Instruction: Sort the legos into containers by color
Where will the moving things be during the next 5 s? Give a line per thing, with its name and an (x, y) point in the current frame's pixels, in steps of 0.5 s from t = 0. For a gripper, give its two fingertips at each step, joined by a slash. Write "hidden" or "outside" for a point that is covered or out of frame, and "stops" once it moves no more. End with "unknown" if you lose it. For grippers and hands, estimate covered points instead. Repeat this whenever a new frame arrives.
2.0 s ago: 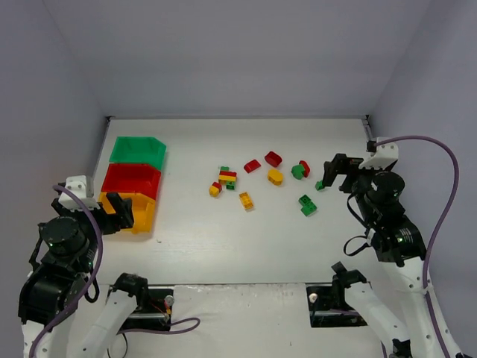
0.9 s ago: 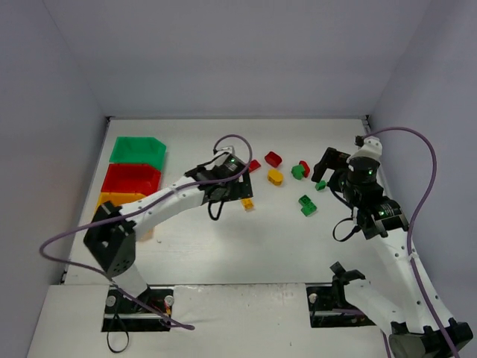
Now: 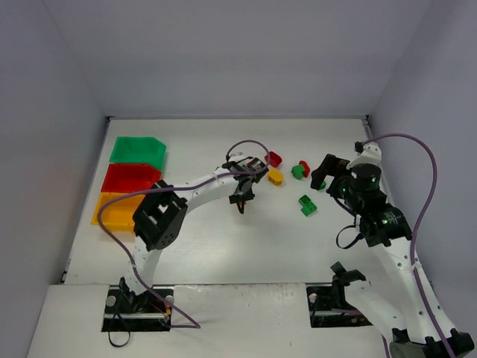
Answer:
yellow oblong lego: (243, 201) hidden (113, 218) (113, 218) hidden hidden hidden hidden hidden hidden hidden
yellow rounded lego: (275, 177) (275, 177) (275, 177) (275, 177) (275, 177) (275, 177) (270, 178) (237, 179) (216, 189) (211, 191) (193, 195)
robot's left gripper: (236, 200)/(243, 198) (146, 199)/(152, 194) (114, 216)/(125, 204) (126, 202)/(143, 188) (146, 187)/(167, 179) (147, 200)/(168, 194) (150, 206)/(171, 200) (176, 192)/(193, 185) (199, 187)/(214, 183) (204, 189)/(216, 185) (198, 190)/(204, 188)
robot's right gripper: (313, 173)/(342, 180) (305, 176)/(334, 181) (302, 177)/(330, 181) (296, 179)/(321, 182) (275, 176)/(297, 173) (268, 182)/(284, 174) (270, 183)/(278, 178) (236, 184)/(244, 175) (214, 199)/(221, 187) (212, 197)/(219, 185) (209, 203)/(226, 177)

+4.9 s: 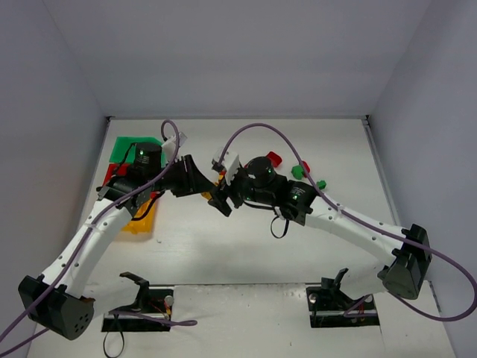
yellow rounded lego: (209, 192) (138, 206) (134, 212) hidden (133, 212) stops
red rectangular lego: hidden hidden (252, 166) (252, 166) (252, 166) (252, 166) (249, 166) (194, 151) hidden (142, 176) (142, 176)
robot's left gripper: (207, 188)/(213, 186) (134, 205)/(142, 200) (106, 217)/(121, 207) (147, 169)/(165, 163) (224, 152)/(238, 158) (249, 162)/(261, 169) (250, 165)/(255, 168) (206, 146)/(213, 146) (132, 173)/(139, 169) (120, 183)/(133, 172) (127, 172)/(143, 160)
robot's right gripper: (208, 202)/(221, 181) (225, 198)/(246, 176) (246, 193)/(270, 175) (262, 190)/(289, 177) (266, 193)/(293, 183) (266, 198)/(293, 189) (269, 200)/(295, 191) (268, 195)/(296, 187) (264, 191)/(291, 184) (265, 187)/(294, 182) (275, 162)/(300, 157)

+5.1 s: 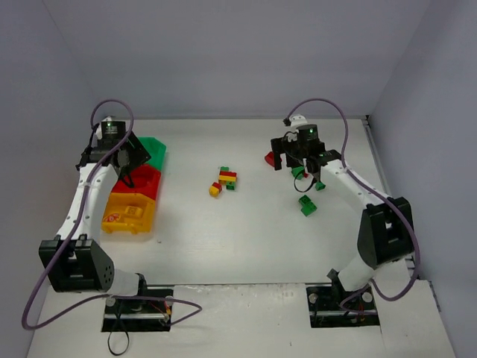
red rounded lego: (273, 159) (273, 159) (271, 158) (249, 160) (223, 164) (221, 170) (221, 173) (169, 171) (131, 174) (136, 184) (136, 186)
robot's left gripper: (128, 171)/(145, 159) (140, 183)/(159, 175) (141, 191)/(160, 182) (161, 184)/(181, 176) (190, 172)/(210, 164) (206, 171)/(225, 166) (220, 172)/(226, 170) (166, 168)/(175, 165) (124, 180)/(132, 175) (118, 180)/(138, 168) (122, 168)/(144, 156)
robot's right gripper: (274, 162)/(298, 155) (270, 173)/(286, 161) (273, 167)/(280, 162) (257, 163)/(263, 158) (226, 175)/(231, 167) (223, 180)/(228, 172) (223, 182)/(228, 173) (238, 175)/(261, 157) (281, 181)/(310, 180) (301, 199)/(327, 205) (297, 207)/(317, 214)

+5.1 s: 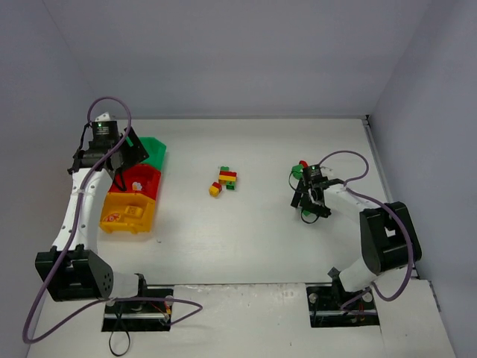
green square lego: (309, 210) (298, 208) (259, 191) (244, 193) (240, 195) (238, 195) (199, 175) (149, 151) (150, 157) (150, 157) hidden
robot's left gripper: (123, 168)/(145, 156) (147, 168)/(169, 159) (195, 176)/(215, 173) (225, 183)/(242, 184) (236, 190)/(245, 191) (239, 191)/(243, 192) (191, 165)/(196, 164) (141, 145)/(145, 143) (130, 144)/(146, 136) (142, 145)/(162, 136) (163, 171)/(184, 166)
robot's right gripper: (298, 208)/(317, 214) (298, 205)/(306, 207) (256, 192)/(264, 188) (239, 196)/(243, 187) (237, 200)/(241, 191) (235, 206)/(244, 185) (248, 194)/(269, 175) (267, 190)/(293, 181) (278, 189)/(303, 187) (288, 191)/(308, 192) (290, 186)/(302, 186)

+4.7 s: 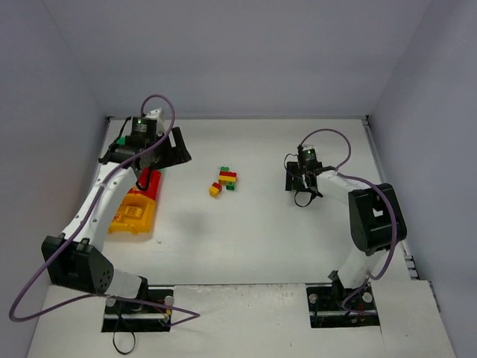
green square lego: hidden hidden (252, 186) (242, 188) (235, 188) hidden hidden (157, 152) (134, 153) (127, 157) hidden
robot's left gripper: (166, 163)/(187, 157) (164, 172)/(185, 166) (192, 177)/(211, 173) (220, 177)/(235, 178) (227, 184)/(240, 185) (235, 188)/(240, 188) (203, 172)/(208, 171) (137, 142)/(142, 140) (126, 145)/(146, 136) (150, 141)/(173, 133) (155, 161)/(179, 155)
robot's right gripper: (289, 188)/(306, 188) (291, 184)/(298, 184) (256, 186)/(262, 180) (233, 194)/(237, 185) (230, 192)/(234, 184) (231, 192)/(235, 183) (248, 177)/(270, 159) (292, 164)/(320, 164) (306, 173)/(331, 178) (312, 186)/(332, 188) (310, 185)/(325, 184)

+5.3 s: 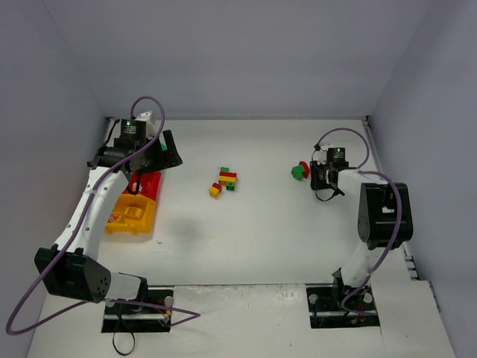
small green lego: hidden hidden (244, 181) (242, 182) hidden hidden (167, 147) (147, 149) (143, 149) hidden hidden
robot's left gripper: (157, 167)/(180, 161) (189, 172)/(210, 168) (220, 178)/(238, 176) (231, 181)/(246, 179) (239, 183)/(245, 182) (216, 176)/(223, 175) (144, 140)/(151, 137) (123, 149)/(141, 142) (134, 146)/(157, 138) (161, 172)/(185, 168) (171, 183)/(195, 181)
robot's right gripper: (312, 185)/(319, 184) (266, 175)/(272, 169) (240, 185)/(244, 176) (234, 188)/(237, 179) (234, 187)/(237, 178) (238, 183)/(255, 160) (264, 175)/(288, 165) (270, 181)/(293, 177) (286, 168)/(309, 168) (299, 158)/(319, 162) (292, 165)/(310, 170)

